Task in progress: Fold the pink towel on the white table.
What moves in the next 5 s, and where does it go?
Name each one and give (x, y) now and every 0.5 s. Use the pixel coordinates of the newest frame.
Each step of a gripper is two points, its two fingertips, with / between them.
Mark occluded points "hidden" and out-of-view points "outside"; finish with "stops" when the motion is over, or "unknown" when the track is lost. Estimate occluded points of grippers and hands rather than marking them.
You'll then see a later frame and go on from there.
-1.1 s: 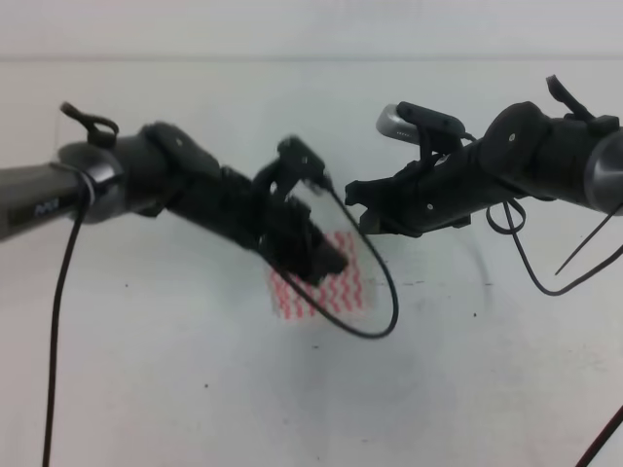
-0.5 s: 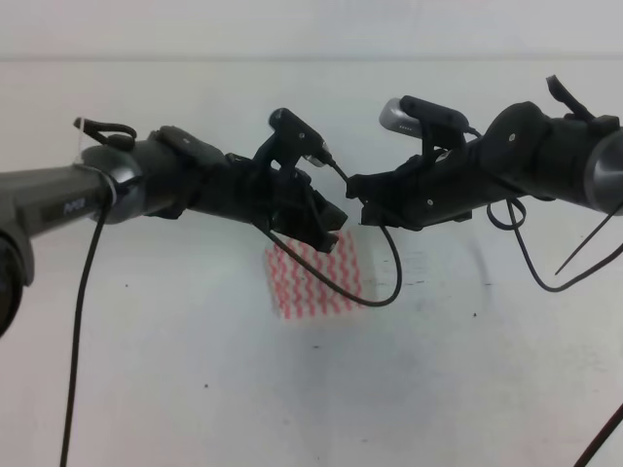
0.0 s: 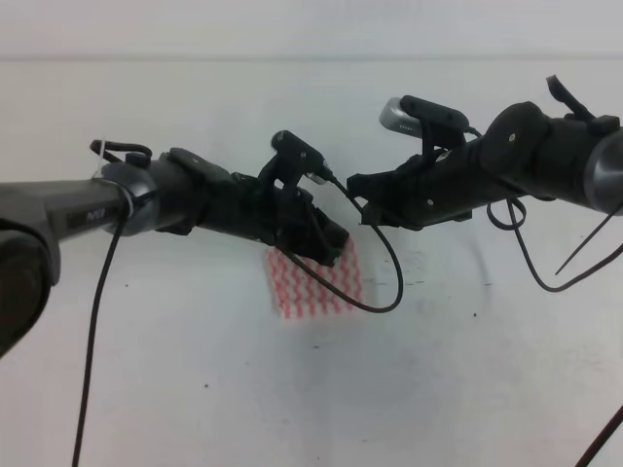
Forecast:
robot's left gripper: (344, 235)/(344, 235) (349, 188)/(349, 188) (288, 163)/(288, 163) (147, 179)/(147, 179) (9, 294)/(9, 294) outside outside stops
robot's right gripper: (363, 216)/(363, 216) (366, 204)/(366, 204) (390, 183)/(391, 183) (452, 187)/(452, 187) (576, 246)/(576, 246) outside outside outside outside outside outside

